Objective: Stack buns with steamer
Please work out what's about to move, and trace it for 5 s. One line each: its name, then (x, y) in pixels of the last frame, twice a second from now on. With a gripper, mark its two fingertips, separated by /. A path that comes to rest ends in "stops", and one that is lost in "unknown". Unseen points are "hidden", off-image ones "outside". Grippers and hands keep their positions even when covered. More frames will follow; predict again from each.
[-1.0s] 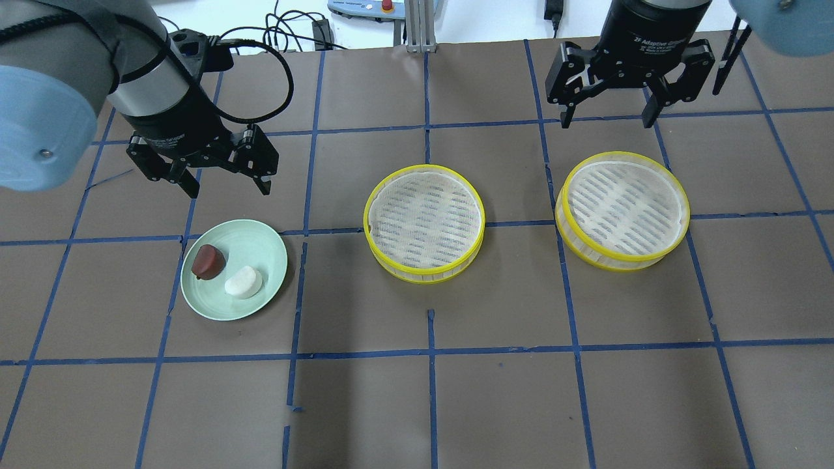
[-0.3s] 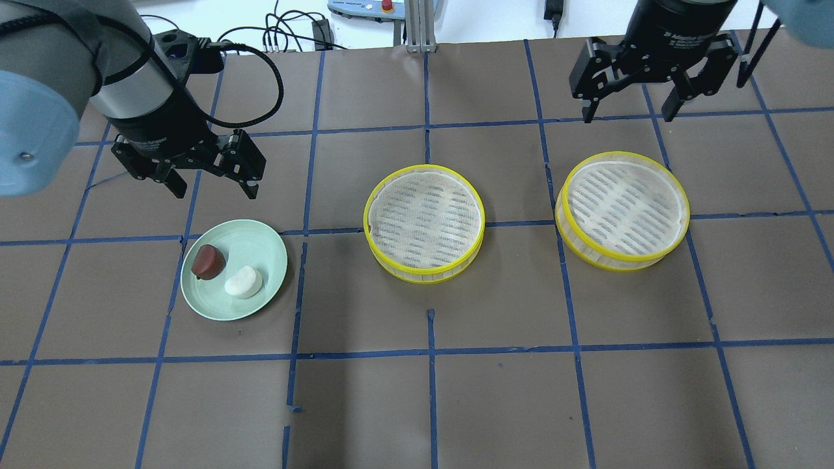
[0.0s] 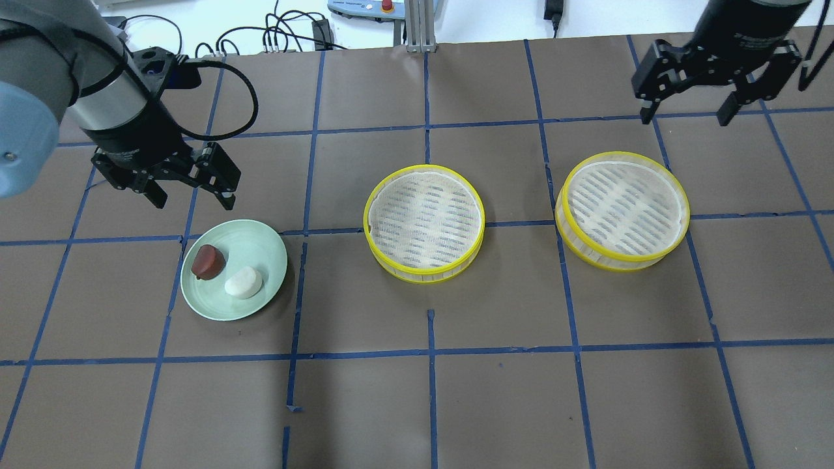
white bun: (242, 281) (242, 281) (242, 281) (242, 281) (242, 275) (241, 265) (296, 206) (384, 204) (410, 200) (424, 197) (424, 197)
yellow steamer basket: (623, 210) (623, 210) (623, 210) (627, 211) (637, 195) (653, 168) (650, 163) (646, 166) (613, 167) (567, 167) (480, 175)
robot's left gripper: (166, 202)/(229, 204) (165, 231)/(220, 234) (199, 258)/(246, 262) (210, 276)/(249, 280) (231, 289)/(242, 289) (237, 257)/(239, 257) (287, 207)/(289, 207) (383, 200)/(384, 199) (410, 205)/(427, 201) (358, 187)/(404, 182) (236, 191)/(282, 195)
robot's right gripper: (645, 120)/(715, 121) (691, 163)/(743, 162) (672, 202)/(710, 201) (675, 210)/(690, 210) (692, 197)/(696, 197) (718, 161)/(722, 161) (714, 163)/(719, 163) (707, 165)/(712, 165) (691, 164)/(695, 164) (628, 163)/(632, 162) (535, 173)/(539, 173)

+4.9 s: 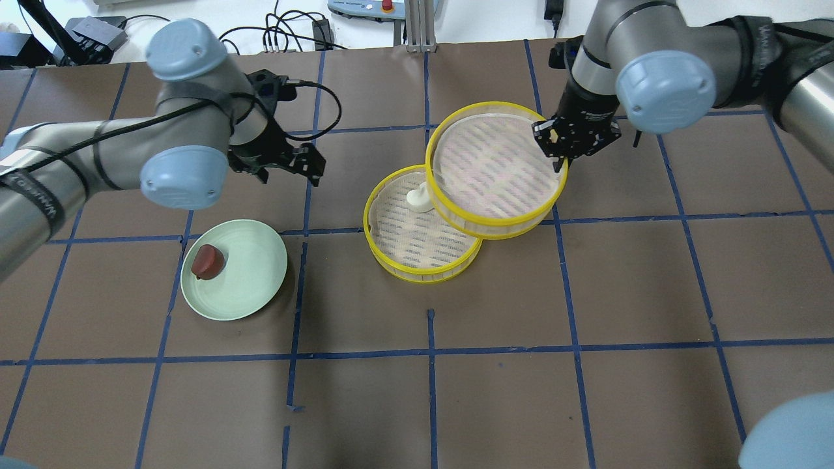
brown bun: (207, 262) (207, 262) (207, 262) (206, 258) (199, 232) (235, 199) (271, 167) (348, 161) (401, 179) (420, 205) (415, 218)
yellow steamer basket: (496, 169) (437, 190) (425, 201) stops
robot's left gripper: (271, 181)/(318, 182) (179, 231)/(222, 239) (183, 257)/(220, 263) (196, 264)/(218, 268) (195, 238)/(200, 239) (210, 204)/(213, 205) (274, 159)/(278, 160) (348, 158)/(352, 157) (395, 176)/(403, 174) (371, 184)/(414, 176) (330, 168)/(384, 168)
robot's right gripper: (559, 168)/(564, 168) (496, 188)/(500, 188) (487, 200)/(491, 200) (486, 206)/(490, 206) (485, 206)/(489, 206) (483, 207)/(492, 206) (474, 188)/(510, 187) (526, 127)/(591, 131) (557, 137)/(630, 140) (559, 144)/(632, 147) (556, 145)/(629, 148)

